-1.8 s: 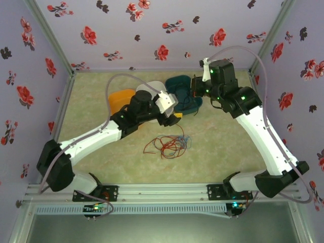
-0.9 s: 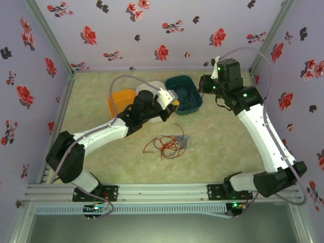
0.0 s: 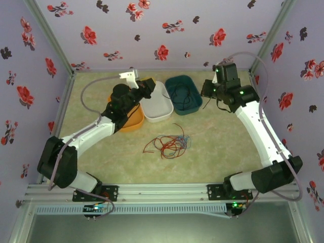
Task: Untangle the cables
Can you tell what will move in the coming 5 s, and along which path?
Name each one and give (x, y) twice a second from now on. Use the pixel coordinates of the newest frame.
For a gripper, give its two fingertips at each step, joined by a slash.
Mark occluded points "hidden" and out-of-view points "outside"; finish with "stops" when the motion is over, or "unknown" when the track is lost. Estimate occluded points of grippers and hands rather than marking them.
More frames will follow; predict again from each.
robot's left gripper: (151, 78)/(153, 78) (147, 83)/(158, 81) (137, 96)/(152, 94) (134, 102)/(149, 100) (134, 102)/(149, 101) (134, 103)/(150, 101) (133, 105)/(149, 103) (134, 114)/(150, 113) (152, 132)/(166, 138) (162, 140)/(172, 146) (164, 140)/(173, 144)
robot's right gripper: (206, 88)/(206, 88) (199, 73)/(199, 73) (193, 69)/(193, 69) (187, 78)/(187, 78) (178, 85)/(178, 85) (176, 92)/(179, 91) (177, 85)/(183, 84) (188, 100)/(194, 100) (192, 119)/(198, 120) (189, 136)/(195, 137) (188, 139)/(193, 140)

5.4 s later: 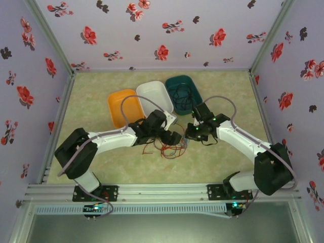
blue cable: (176, 144) (176, 144) (175, 143) (173, 141) (170, 138) (168, 135) (166, 132) (165, 127) (162, 114) (149, 97) (124, 81)
blue cable: (173, 144) (173, 144) (173, 144) (172, 142) (171, 140) (169, 141) (167, 143) (166, 142) (167, 141) stops
red cables: (169, 144) (169, 144) (169, 144) (165, 144) (160, 144) (159, 145) (158, 145) (157, 145) (159, 144) (162, 142) (162, 142)
robot's left gripper: (170, 131)/(180, 138) (176, 131)/(183, 136) (178, 134)/(180, 135) (174, 125)/(175, 125) (162, 127)/(163, 127) (161, 116)/(162, 116) (163, 109)/(164, 109) (163, 102)/(164, 103) (151, 89)/(151, 89) (130, 72)/(131, 72) (100, 47)/(101, 47)
robot's right gripper: (187, 136)/(189, 137) (188, 136)/(188, 136) (189, 135)/(189, 135) (199, 133)/(199, 133) (194, 127)/(194, 127) (198, 121)/(205, 124) (175, 128)/(185, 124) (169, 125)/(180, 121) (179, 120)/(187, 119) (183, 125)/(190, 125) (187, 129)/(194, 129)

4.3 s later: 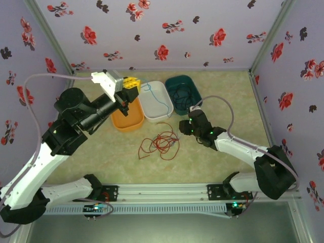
blue cable: (159, 103) (134, 87) (110, 71) (114, 63) (137, 60) (162, 70) (149, 71) (164, 88) (161, 93) (158, 98) (155, 102)
robot's left gripper: (139, 79)/(140, 80) (109, 54)/(109, 54) (92, 33)/(93, 33) (109, 22)/(109, 23) (137, 29)/(138, 30) (139, 34)/(140, 34) (145, 45)/(145, 45) (149, 60)/(149, 60) (151, 74)/(151, 74) (150, 88)/(153, 88) (149, 89)/(157, 89)
robot's right gripper: (182, 123)/(189, 123) (186, 128)/(193, 128) (189, 130)/(195, 131) (187, 127)/(197, 127) (189, 120)/(207, 122) (196, 114)/(215, 118) (198, 114)/(217, 117) (197, 114)/(216, 117) (196, 114)/(215, 117) (196, 117)/(213, 119) (193, 118)/(207, 120)

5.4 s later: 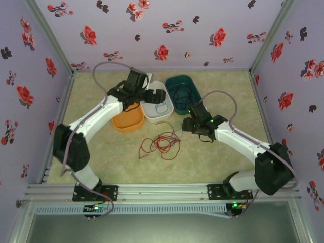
blue cable: (169, 139) (169, 139) (169, 139) (171, 137) (178, 127) (185, 119) (190, 115) (191, 113) (190, 113) (195, 110) (204, 105)
red cables: (162, 142) (162, 142) (162, 142) (163, 142) (168, 136) (173, 134) (176, 136) (178, 135) (178, 136) (179, 137) (173, 141)
robot's left gripper: (146, 94)/(162, 95) (141, 116)/(158, 118) (144, 128)/(160, 131) (152, 131)/(166, 135) (155, 137)/(163, 139) (160, 139)/(161, 140) (162, 134)/(164, 135) (158, 127)/(169, 133) (176, 120)/(185, 130) (176, 132)/(177, 132) (166, 143)/(166, 143)
robot's right gripper: (187, 125)/(198, 127) (180, 132)/(189, 133) (182, 130)/(183, 130) (185, 124)/(185, 124) (190, 109)/(190, 109) (196, 105)/(196, 105) (199, 105)/(199, 105) (201, 103)/(201, 103) (198, 104)/(198, 104) (204, 100)/(204, 100) (217, 91)/(217, 91)

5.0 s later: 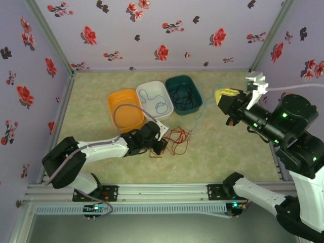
blue cable: (204, 105) (214, 97) (220, 89) (247, 72) (224, 70) (186, 72) (168, 66) (158, 70) (159, 82) (156, 93) (155, 97)
red cables: (173, 141) (170, 144) (169, 145) (168, 145) (168, 145) (168, 145) (166, 148) stops
robot's left gripper: (166, 143)/(167, 143) (163, 148)/(163, 148) (160, 151)/(160, 151) (159, 152)/(159, 152) (158, 151)/(160, 152) (153, 134)/(165, 141) (129, 118)/(148, 122) (111, 118)/(132, 118) (110, 119)/(130, 119) (111, 120)/(131, 119) (114, 120)/(134, 120)
robot's right gripper: (217, 91)/(217, 91) (235, 73)/(236, 73) (240, 57)/(240, 57) (262, 36)/(262, 36) (234, 30)/(234, 30) (192, 39)/(192, 39) (175, 37)/(175, 37) (163, 40)/(163, 40) (161, 50)/(161, 50) (157, 72)/(157, 72) (154, 89)/(154, 89)

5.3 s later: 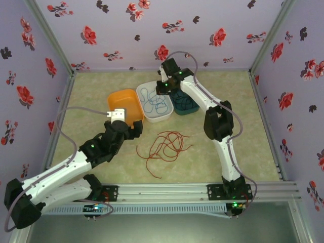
red cables: (166, 148) (166, 148) (166, 148) (166, 148) (166, 148) (167, 149) (167, 148) (166, 146) (163, 143) (165, 141) (169, 146)
robot's left gripper: (118, 120)/(138, 120) (122, 121)/(141, 121) (130, 128)/(147, 128) (137, 144)/(151, 146) (143, 159)/(152, 162) (150, 164)/(152, 164) (153, 158)/(154, 158) (148, 148)/(148, 149) (140, 140)/(141, 140) (142, 139)/(143, 139) (152, 142)/(152, 143)
robot's right gripper: (158, 93)/(159, 93) (162, 103)/(165, 103) (171, 103)/(179, 103) (182, 122)/(200, 120) (180, 134)/(198, 130) (173, 140)/(190, 136) (172, 142)/(189, 136) (181, 138)/(198, 136) (187, 139)/(204, 139) (194, 136)/(211, 137) (189, 126)/(207, 128)

